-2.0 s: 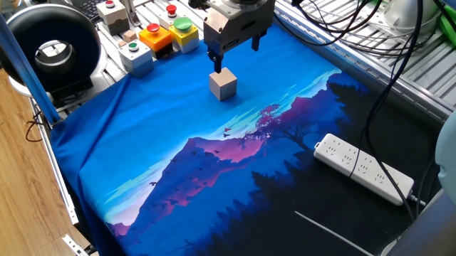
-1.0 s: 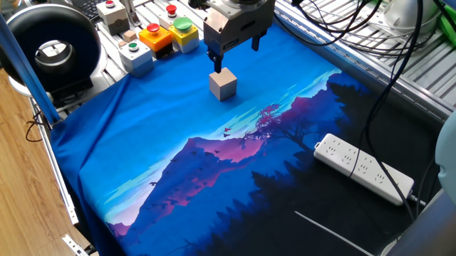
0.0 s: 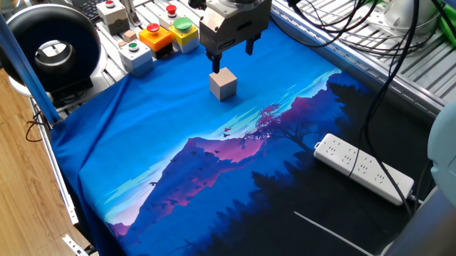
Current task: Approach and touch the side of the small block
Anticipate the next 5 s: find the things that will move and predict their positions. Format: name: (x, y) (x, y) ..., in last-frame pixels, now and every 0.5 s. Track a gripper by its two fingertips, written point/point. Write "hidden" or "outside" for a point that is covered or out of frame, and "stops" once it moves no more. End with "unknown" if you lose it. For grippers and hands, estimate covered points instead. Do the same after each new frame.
gripper: (232, 63)/(234, 62) (231, 60)/(233, 59) (230, 59)/(232, 57) (226, 57)/(229, 56) (218, 56)/(220, 54) (206, 60)/(209, 59) (200, 64)/(202, 63) (200, 67)/(202, 65) (200, 68)/(202, 67) (196, 71)/(199, 70) (202, 73)/(205, 72)

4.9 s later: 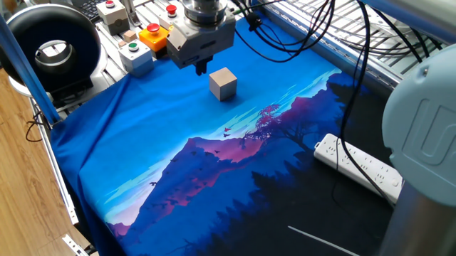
gripper: (201, 73)/(203, 72) (204, 72)/(207, 70) (201, 71)/(203, 70) (189, 78)/(191, 77) (191, 86)/(193, 85) (199, 91)/(201, 90) (205, 89)/(207, 88) (208, 88)/(210, 87) stops

